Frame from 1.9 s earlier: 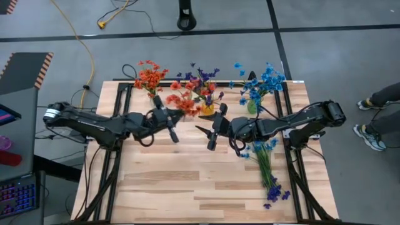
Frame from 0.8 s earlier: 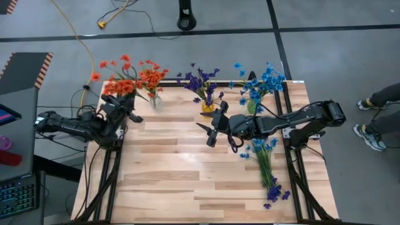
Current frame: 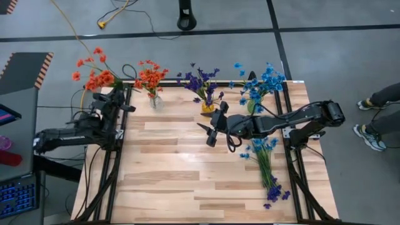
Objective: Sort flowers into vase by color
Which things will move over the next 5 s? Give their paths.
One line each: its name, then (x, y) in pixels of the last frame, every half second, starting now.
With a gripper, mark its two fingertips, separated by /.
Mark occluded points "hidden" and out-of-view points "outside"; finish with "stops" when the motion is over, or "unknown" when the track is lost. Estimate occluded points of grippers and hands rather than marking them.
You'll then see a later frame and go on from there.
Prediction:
orange flower bunch: (101, 76) (111, 74) (123, 74) (130, 76) (132, 78) (132, 81) (133, 84) stops
robot's left gripper: (122, 83)/(122, 83) (129, 83)/(129, 83) (136, 82)/(136, 82) (144, 86)/(145, 86) (146, 88)/(149, 90) (146, 90)/(154, 94) (147, 90)/(155, 96) (148, 89)/(156, 95) (148, 89)/(154, 94) (151, 91)/(152, 92) (151, 91)/(151, 92)

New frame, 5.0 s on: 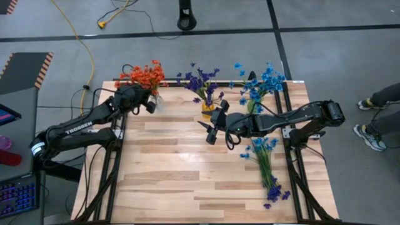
robot's left gripper: (151, 91)/(151, 92) (150, 93)/(150, 94) (149, 92)/(152, 94) (143, 91)/(149, 96) (137, 91)/(142, 97) (133, 94)/(137, 100) (149, 105)/(151, 111) (167, 115)/(168, 122) (180, 126)/(181, 134) (185, 129)/(186, 137) (185, 129)/(186, 137)
robot's right gripper: (198, 121)/(202, 112) (198, 121)/(202, 112) (198, 121)/(202, 112) (198, 121)/(202, 112) (199, 122)/(203, 113) (207, 123)/(211, 114) (223, 132)/(227, 124) (233, 155)/(238, 149) (246, 176)/(252, 171) (258, 183)/(264, 177) (265, 181)/(271, 175)

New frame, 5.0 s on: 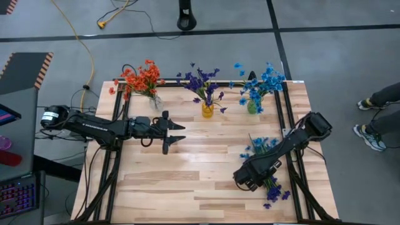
purple flower bunch: (269, 179) (269, 179) (269, 179) (270, 179) (270, 179) (269, 179) (265, 178) (259, 176) (238, 170) (223, 167) (215, 166)
robot's left gripper: (185, 129)/(186, 137) (185, 129)/(186, 137) (185, 129)/(186, 137) (185, 129)/(186, 137) (185, 129)/(186, 137) (185, 129)/(186, 137) (185, 129)/(186, 137) (185, 129)/(186, 137) (188, 130)/(187, 139) (200, 140)/(198, 149) (203, 144)/(201, 152)
robot's right gripper: (265, 181)/(271, 175) (264, 182)/(271, 176) (263, 178)/(268, 174) (263, 176)/(268, 172) (263, 176)/(268, 172) (265, 175)/(266, 174) (264, 174)/(265, 173) (255, 171)/(255, 170) (234, 166)/(235, 166) (218, 164)/(218, 164) (214, 159)/(214, 158)

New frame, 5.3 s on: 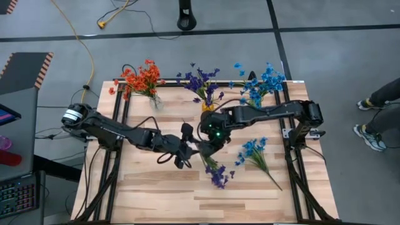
purple flower bunch: (210, 164) (209, 164) (208, 163) (208, 163) (208, 162) (205, 163) (207, 162) (206, 159) (208, 154) (200, 134) (201, 123)
robot's left gripper: (201, 143)/(199, 151) (199, 140)/(198, 147) (197, 142)/(196, 149) (196, 143)/(195, 150) (198, 144)/(197, 151) (199, 143)/(198, 151) (199, 146)/(198, 148) (199, 147)/(198, 147) (198, 145)/(198, 146) (192, 133)/(192, 133) (190, 123)/(190, 124)
robot's right gripper: (206, 157)/(207, 157) (203, 155)/(204, 155) (203, 155)/(203, 154) (203, 155)/(204, 154) (203, 154)/(203, 154) (200, 155)/(200, 155) (199, 154)/(200, 154) (199, 155)/(201, 154) (199, 149)/(201, 147) (216, 136)/(217, 131) (223, 134)/(224, 129)

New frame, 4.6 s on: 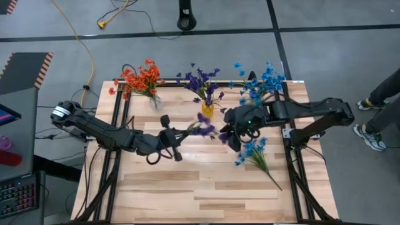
purple flower bunch: (199, 130) (202, 122) (205, 113) (208, 105) (209, 100) (209, 97) (210, 96) (210, 93) (207, 86) (206, 83) (206, 83)
robot's left gripper: (191, 131)/(191, 132) (192, 123)/(192, 123) (208, 114)/(208, 115) (213, 104)/(213, 104) (213, 98)/(213, 99) (213, 98)/(213, 99) (213, 97)/(213, 97) (213, 96)/(213, 97) (210, 91)/(211, 92) (207, 87)/(207, 87) (209, 92)/(210, 93)

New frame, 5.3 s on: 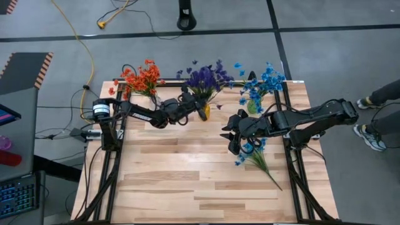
purple flower bunch: (206, 84) (206, 91) (200, 97) stops
robot's left gripper: (210, 93)/(211, 94) (207, 93)/(212, 99) (204, 92)/(209, 100) (200, 93)/(205, 101) (194, 94)/(199, 104) (186, 95)/(191, 105) (180, 107)/(184, 118) (183, 120)/(186, 131) (184, 125)/(187, 136) stops
robot's right gripper: (220, 135)/(222, 130) (220, 136)/(222, 130) (220, 135)/(222, 130) (220, 135)/(222, 130) (220, 135)/(222, 130) (221, 137)/(222, 131) (237, 144)/(239, 140) (244, 157)/(246, 152) (250, 161)/(255, 153) (258, 170)/(263, 161) (261, 169)/(266, 160)

